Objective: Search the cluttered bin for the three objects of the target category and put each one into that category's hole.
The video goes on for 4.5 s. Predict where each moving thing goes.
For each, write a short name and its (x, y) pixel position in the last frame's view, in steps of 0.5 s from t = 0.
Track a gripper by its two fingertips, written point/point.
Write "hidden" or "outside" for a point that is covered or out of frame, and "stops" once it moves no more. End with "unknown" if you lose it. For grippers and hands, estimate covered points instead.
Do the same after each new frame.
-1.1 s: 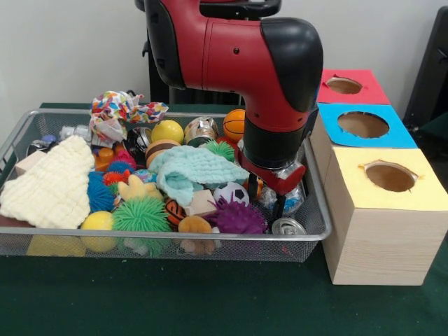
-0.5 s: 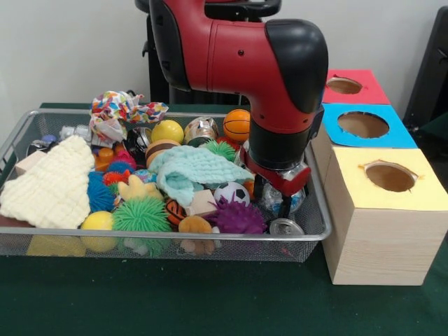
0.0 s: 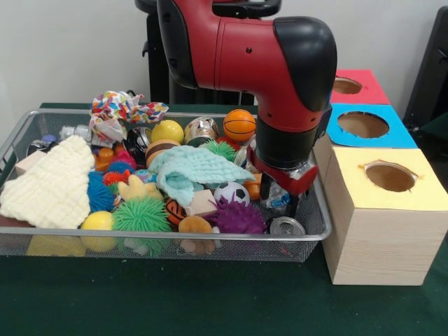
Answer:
crushed clear plastic bottle with blue label: (280, 196) (281, 195) (280, 196) (280, 190) (283, 173) (281, 197) stops
gripper: (282, 212)/(263, 198) (289, 210)/(270, 196) (286, 212)/(267, 198) (282, 204)/(264, 189) (289, 176)/(272, 161) (292, 164)/(278, 151) (284, 161)/(284, 161) (277, 194)/(277, 194) (283, 208)/(264, 193) (286, 203)/(267, 188)

